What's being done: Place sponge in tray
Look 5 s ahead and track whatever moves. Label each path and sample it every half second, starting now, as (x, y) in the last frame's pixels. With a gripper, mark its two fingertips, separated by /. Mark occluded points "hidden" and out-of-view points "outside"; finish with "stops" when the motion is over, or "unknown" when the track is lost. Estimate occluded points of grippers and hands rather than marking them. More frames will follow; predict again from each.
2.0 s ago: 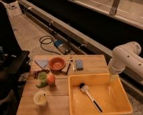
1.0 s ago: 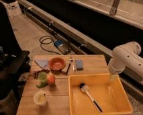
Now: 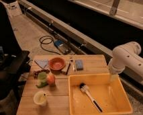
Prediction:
robot's right gripper: (110, 82)/(107, 69) (110, 82)/(107, 68) (108, 71)/(105, 57) (98, 55)/(96, 42) (98, 55)/(95, 43) (90, 61)/(87, 49) (85, 64)/(82, 53) (85, 64)/(83, 53) (83, 68)/(81, 58) (81, 70)/(78, 61) (80, 73)/(78, 64)

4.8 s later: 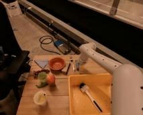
blue sponge: (79, 65) (79, 65) (79, 65) (80, 63) (85, 56) (91, 49) (100, 54) (109, 67) (107, 73) (106, 75) (106, 84)
robot's right gripper: (80, 72)/(78, 63) (79, 71)/(78, 65) (79, 68)/(79, 67) (80, 67)/(80, 66) (81, 58)/(81, 57) (90, 50)/(90, 49) (103, 57)/(103, 56) (112, 73)/(111, 72) (111, 77)/(110, 76) (110, 79)/(110, 77) (110, 88)/(109, 87)

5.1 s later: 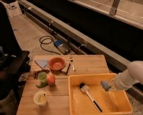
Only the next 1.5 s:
blue sponge: (105, 86) (102, 90) (102, 92) (102, 93)
robot's right gripper: (109, 89)/(109, 88) (106, 97)/(105, 89) (106, 101)/(104, 87) (106, 101)/(104, 87)

